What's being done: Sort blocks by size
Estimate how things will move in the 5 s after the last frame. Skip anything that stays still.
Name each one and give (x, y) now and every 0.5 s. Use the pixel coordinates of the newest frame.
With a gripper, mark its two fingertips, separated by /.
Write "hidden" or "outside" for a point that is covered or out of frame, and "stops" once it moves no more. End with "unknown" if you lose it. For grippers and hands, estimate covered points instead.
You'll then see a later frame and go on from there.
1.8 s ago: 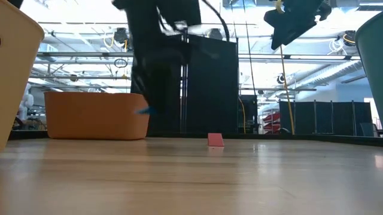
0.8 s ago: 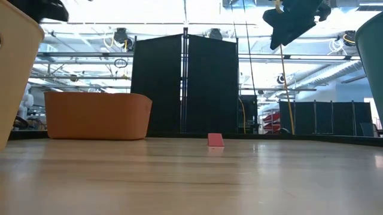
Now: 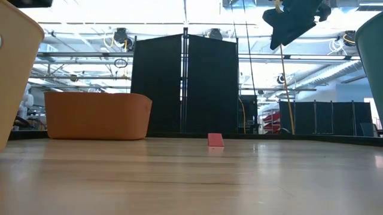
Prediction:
red wedge block: (215, 140) (215, 140) (215, 140) (215, 140) (215, 140) (215, 140) (215, 140) (212, 140) (200, 140) (194, 140) (192, 140)
robot's left gripper: outside outside (41, 53)/outside (146, 64)/(133, 63) (190, 69)/(188, 69) (194, 95)/(195, 97) (189, 104)/(191, 107) (189, 123)/(192, 125) (190, 127)/(189, 132) (182, 132)/(176, 140) (172, 136)/(166, 144)
robot's right gripper: (272, 48)/(283, 44) (273, 49)/(284, 45) (273, 49)/(283, 45) (273, 52)/(284, 48) (261, 84)/(267, 81) (242, 99)/(244, 99) (227, 116)/(227, 116) (222, 137)/(222, 137) (204, 137)/(204, 137) (211, 118)/(211, 118) (202, 134)/(202, 134)

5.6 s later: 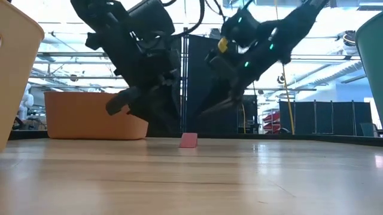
red wedge block: (189, 140) (189, 140) (189, 140) (189, 140) (189, 140) (187, 141) (181, 127) (163, 90) (135, 58) (101, 38) (63, 42)
robot's left gripper: (180, 120)/(168, 131) (188, 115)/(199, 107) (177, 125)/(198, 117) (176, 137)/(199, 130) (184, 145)/(208, 140) (182, 145)/(197, 144) (182, 135)/(191, 134) (165, 94)/(172, 92) (135, 62)/(138, 59) (112, 44)/(109, 40) (77, 48)/(65, 42)
robot's right gripper: (196, 113)/(196, 113) (231, 86)/(231, 86) (236, 90)/(236, 90) (237, 91)/(237, 91) (238, 91)/(238, 91) (240, 93)/(240, 93) (240, 93)/(240, 93) (241, 93)/(241, 93) (241, 92)/(241, 92) (243, 76)/(243, 76) (248, 55)/(248, 55)

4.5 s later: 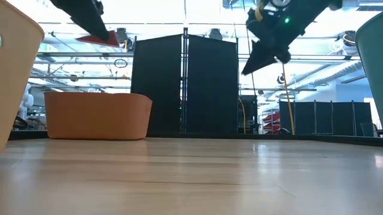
red wedge block: (101, 38) (63, 42) hidden hidden hidden hidden hidden hidden hidden hidden hidden
robot's left gripper: (112, 44)/(109, 40) (77, 48)/(65, 42) outside outside outside (67, 12)/outside (108, 21)/(94, 11) (120, 32)/(109, 24) (128, 42)/(119, 34) (130, 63)/(124, 57) (120, 62)/(115, 57)
robot's right gripper: (243, 76)/(243, 76) (248, 55)/(248, 55) (248, 54)/(248, 54) (249, 53)/(249, 53) (250, 51)/(250, 51) (257, 32)/(257, 32) (278, 12)/(278, 12) (293, 20)/(293, 20) (287, 36)/(287, 36) (284, 51)/(284, 51) (289, 54)/(289, 54)

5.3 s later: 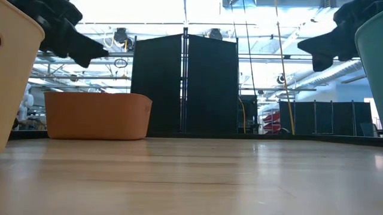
robot's left gripper: (108, 52)/(103, 47) (93, 26)/(88, 23) (90, 43)/(86, 40) (91, 46)/(87, 43) (98, 54)/(96, 52) stops
robot's right gripper: (297, 47)/(297, 47) (303, 50)/(303, 50) (300, 57)/(300, 57) (301, 50)/(301, 50) (297, 54)/(297, 54) (297, 58)/(297, 58) stops

